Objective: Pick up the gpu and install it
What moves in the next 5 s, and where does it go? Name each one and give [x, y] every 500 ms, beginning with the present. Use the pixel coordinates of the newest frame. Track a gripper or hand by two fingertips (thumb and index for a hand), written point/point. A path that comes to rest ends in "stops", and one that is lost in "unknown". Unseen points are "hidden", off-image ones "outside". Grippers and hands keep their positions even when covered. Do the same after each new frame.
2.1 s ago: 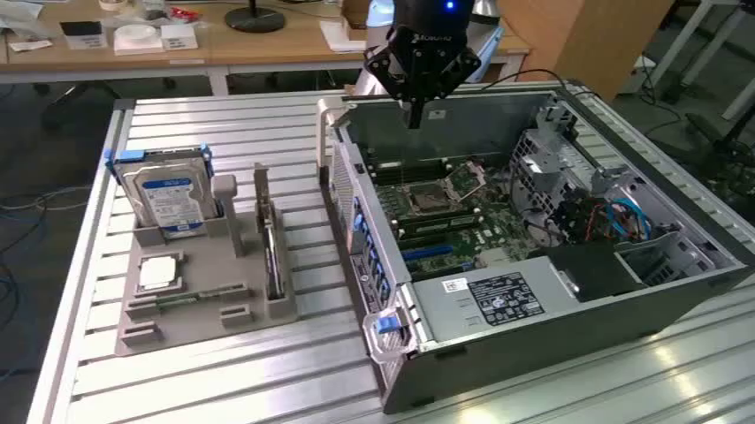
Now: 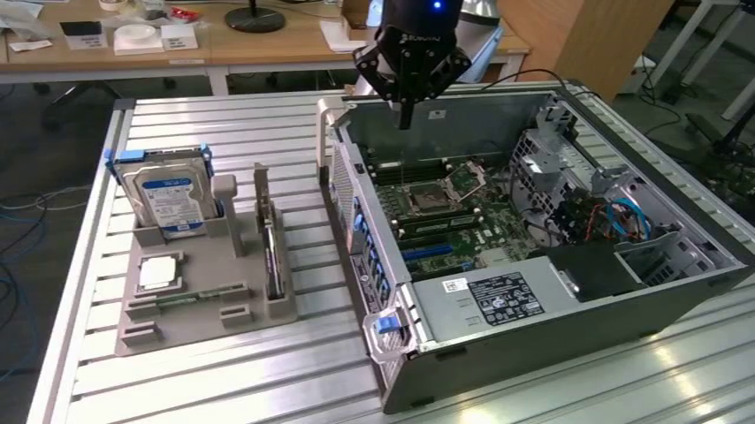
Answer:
gripper: [401, 125]/[400, 125] [394, 125]/[393, 125] [389, 126]/[389, 126] [386, 126]/[385, 126] [382, 126]/[381, 126] [378, 127]/[378, 127] [375, 127]/[375, 127] [372, 128]/[372, 128] [367, 128]/[367, 128] [363, 129]/[362, 129] [359, 129]/[358, 129]

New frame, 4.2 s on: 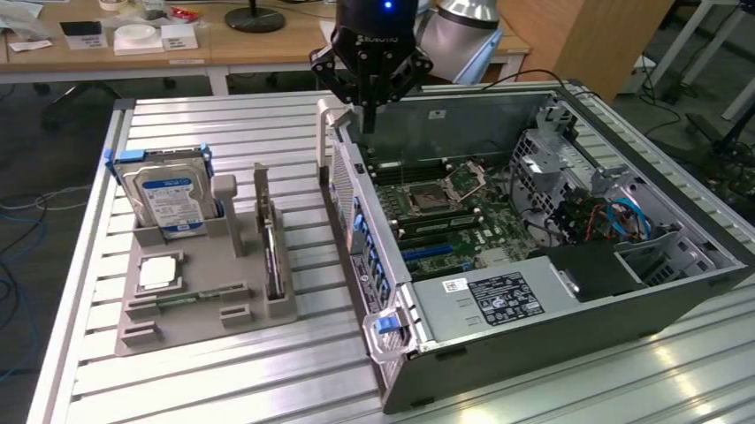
gripper: [365, 128]/[365, 128] [361, 129]/[360, 129] [357, 129]/[356, 129] [353, 130]/[352, 130] [349, 130]/[348, 130] [344, 131]/[344, 131] [340, 131]/[340, 131] [336, 132]/[335, 132] [331, 132]/[330, 132] [327, 133]/[326, 133] [323, 133]/[322, 133]

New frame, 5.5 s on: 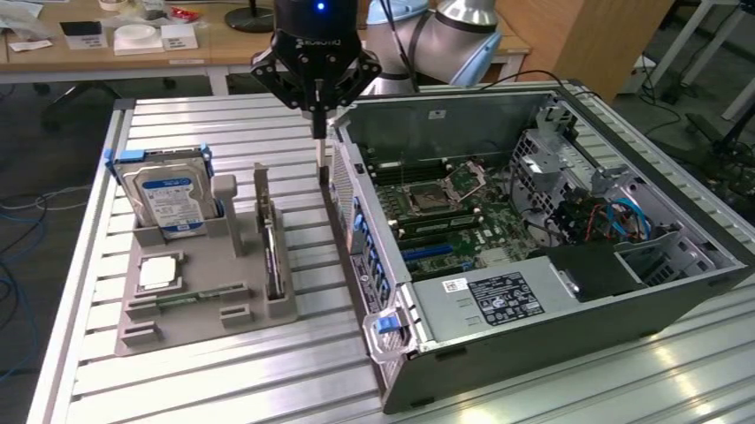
gripper: [318, 134]/[318, 134] [314, 135]/[313, 135] [307, 136]/[306, 136] [303, 136]/[303, 136] [300, 137]/[299, 137] [296, 137]/[296, 137] [293, 138]/[292, 138] [289, 138]/[289, 138] [285, 139]/[285, 139] [281, 139]/[281, 139] [277, 140]/[277, 140]

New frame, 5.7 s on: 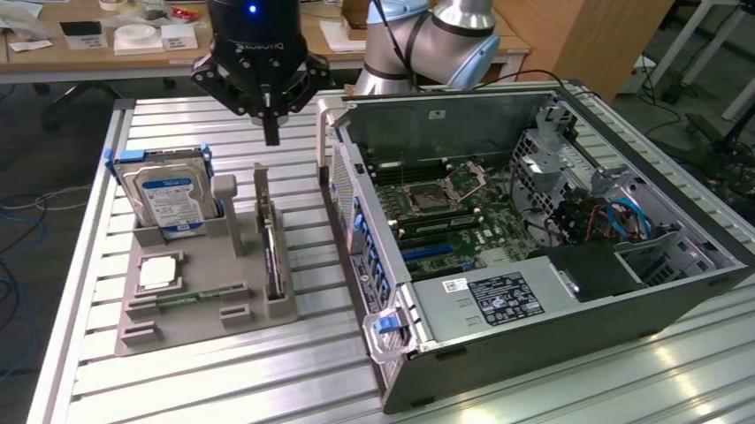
gripper: [273, 141]/[272, 141] [269, 141]/[268, 141] [265, 142]/[265, 142] [261, 142]/[261, 142] [257, 143]/[256, 143] [253, 143]/[252, 143] [249, 144]/[249, 144] [246, 144]/[245, 144] stops

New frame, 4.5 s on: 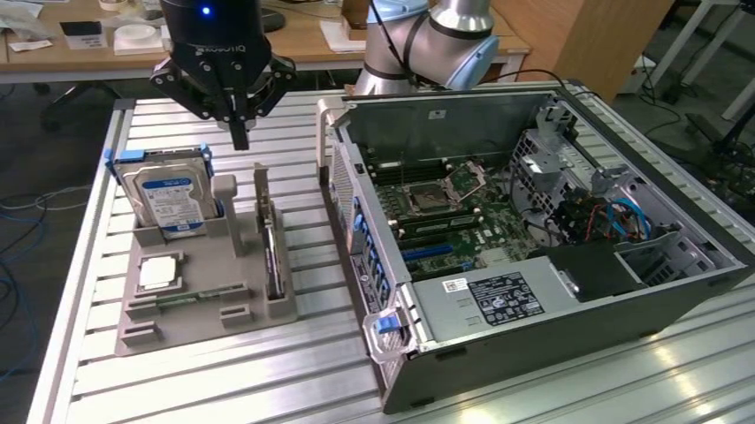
gripper: [242, 145]/[241, 145] [242, 145]/[241, 145] [242, 145]/[240, 145] [253, 144]/[229, 146] [262, 142]/[220, 145] [264, 142]/[217, 145] [264, 146]/[217, 150] [265, 152]/[218, 157] [266, 158]/[219, 163] [267, 163]/[220, 168] [268, 169]/[221, 174]

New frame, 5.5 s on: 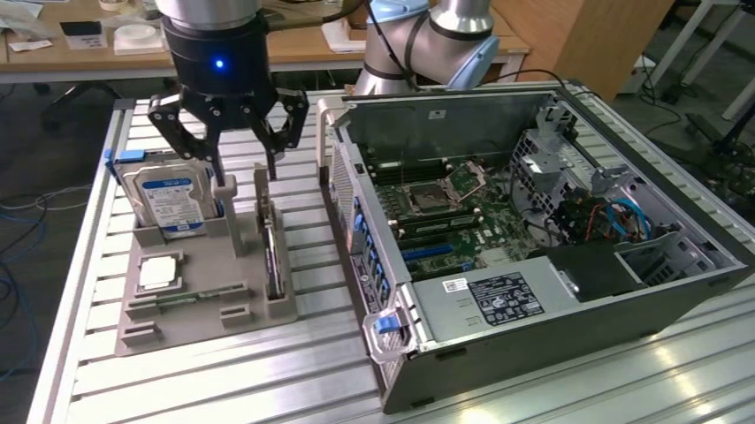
human hand: outside outside outside outside outside outside [683, 39]/[688, 46] [672, 56]/[676, 63] [667, 51]/[670, 58] [663, 41]/[666, 47] [659, 33]/[663, 39]
gripper: [270, 176]/[223, 181] [272, 181]/[227, 187] [274, 187]/[229, 192] [277, 192]/[232, 198] [278, 197]/[234, 203] [278, 203]/[236, 208] [279, 208]/[237, 213] [279, 212]/[237, 218] [280, 215]/[238, 220] stops

